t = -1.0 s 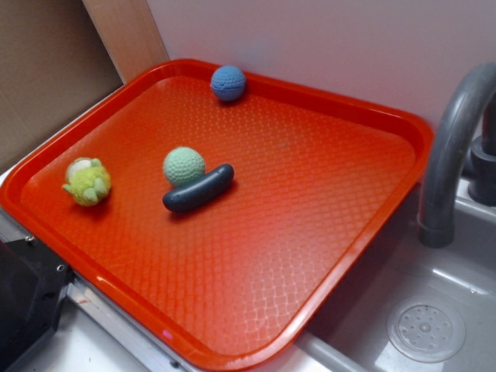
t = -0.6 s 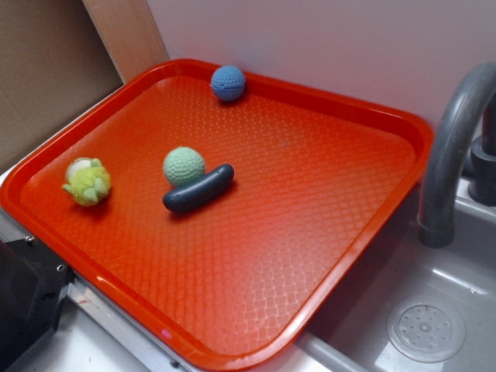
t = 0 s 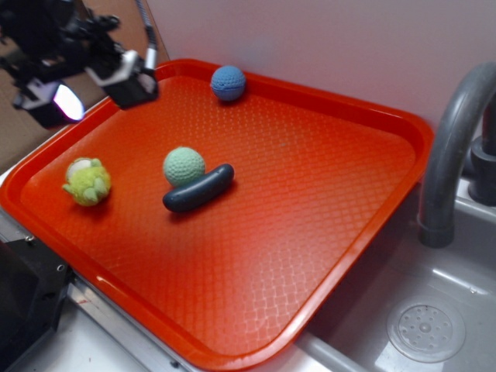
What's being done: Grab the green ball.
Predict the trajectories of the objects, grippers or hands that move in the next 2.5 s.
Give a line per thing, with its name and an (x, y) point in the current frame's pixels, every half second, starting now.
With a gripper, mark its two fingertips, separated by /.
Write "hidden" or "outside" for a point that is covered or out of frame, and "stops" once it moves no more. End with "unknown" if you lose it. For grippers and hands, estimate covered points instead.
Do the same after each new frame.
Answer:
mint green ball: (184, 167) (182, 167) (176, 166) (165, 153) (134, 90) (102, 27)
dark green toy cucumber: (199, 190) (197, 193) (188, 207) (180, 218) stops
robot's right gripper: (84, 112)/(142, 96) (155, 153)/(210, 134) (175, 171)/(227, 161) (159, 169)/(200, 162) (150, 153)/(184, 152) (110, 34)/(136, 41)

